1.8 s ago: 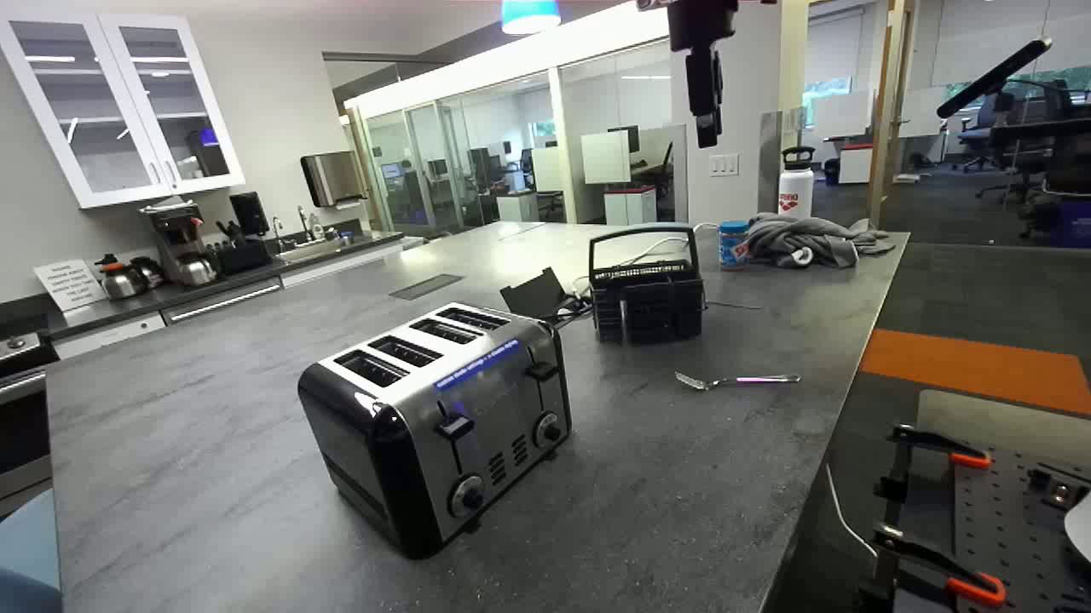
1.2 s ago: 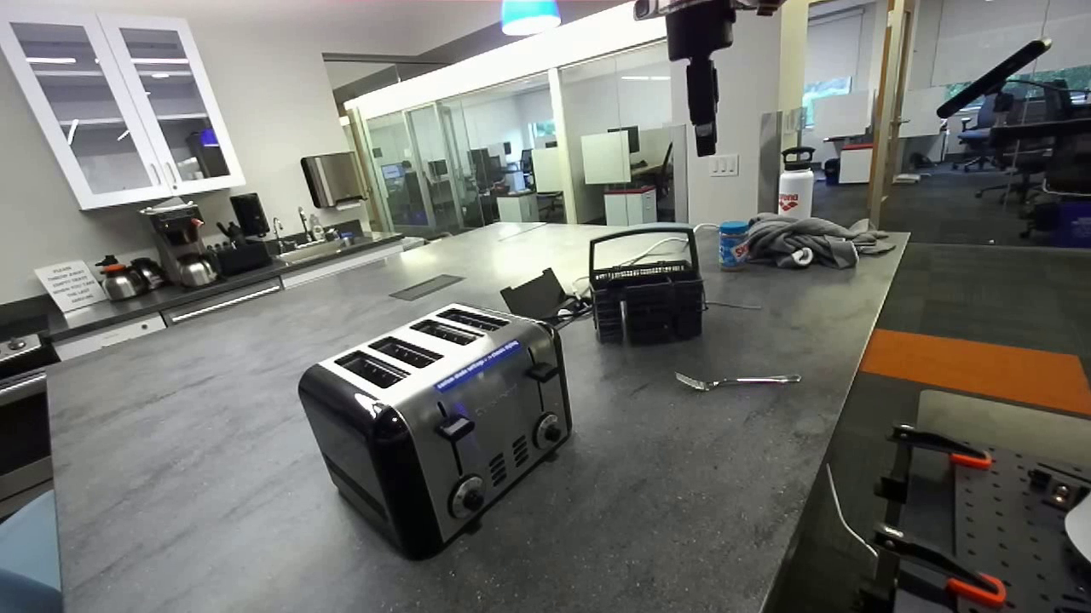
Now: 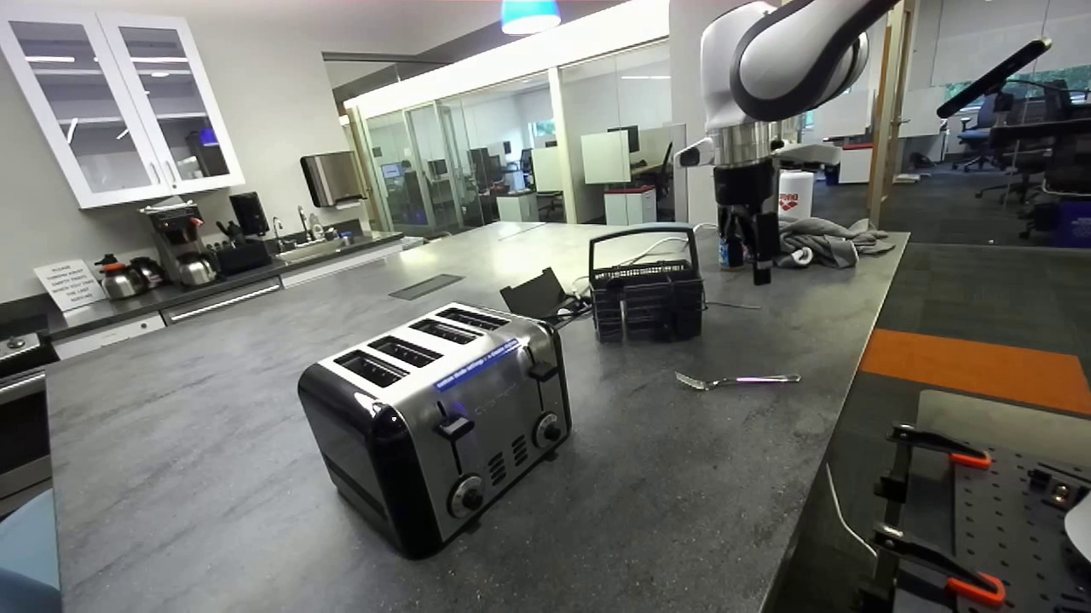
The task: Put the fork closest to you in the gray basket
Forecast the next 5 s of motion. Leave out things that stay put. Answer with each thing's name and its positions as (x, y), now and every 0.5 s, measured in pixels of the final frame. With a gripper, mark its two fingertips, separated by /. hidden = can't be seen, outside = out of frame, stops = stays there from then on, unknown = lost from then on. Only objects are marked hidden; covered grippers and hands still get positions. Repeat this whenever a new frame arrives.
silver fork: (736, 380) (736, 380) (736, 380) (736, 380) (736, 380) (736, 380) (736, 380) (732, 372) (695, 335) (665, 309) (658, 308)
gripper: (735, 266)/(760, 282) (722, 287)/(746, 309) (718, 327)/(734, 353) (724, 348)/(739, 374) (731, 361)/(747, 387) (733, 368)/(745, 392) (733, 378)/(737, 386) (729, 373)/(730, 375) (688, 328)/(688, 331) (659, 300)/(659, 302) (649, 310)/(649, 312)

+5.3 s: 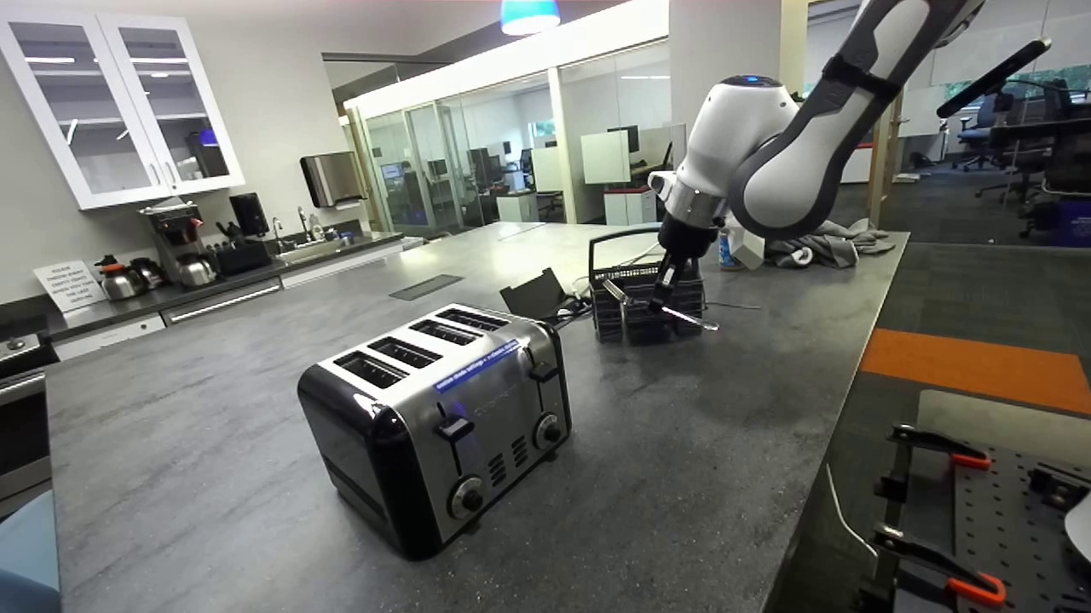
silver fork: (660, 306) (656, 286) (653, 263) (655, 229) (666, 211) (676, 212) (681, 218) (679, 217) (664, 203) (658, 208) (655, 220)
gripper: (655, 305)/(654, 307) (655, 287)/(654, 289) (646, 260)/(644, 263) (652, 225)/(649, 228) (672, 195)/(669, 197) (683, 200)/(679, 202) (657, 192)/(654, 194) (684, 196)/(681, 196) (667, 191)/(663, 192) (655, 183)/(651, 183) (654, 202)/(651, 202)

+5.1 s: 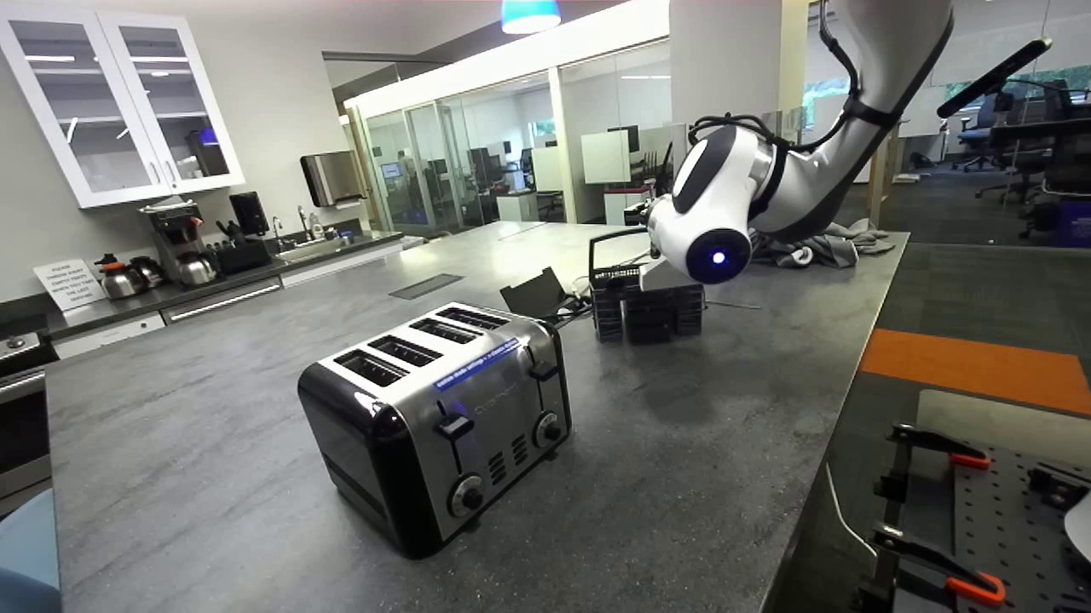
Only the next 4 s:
silver fork: (655, 223) (651, 241) (648, 259) (642, 274) (631, 286) (624, 293) stops
gripper: (653, 207)/(650, 207) (651, 229)/(648, 229) (649, 251)/(646, 251) (654, 264)/(644, 266) (665, 253)/(628, 258) (678, 226)/(630, 227) (690, 225)/(642, 224) (686, 217)/(637, 217) (685, 209)/(637, 211)

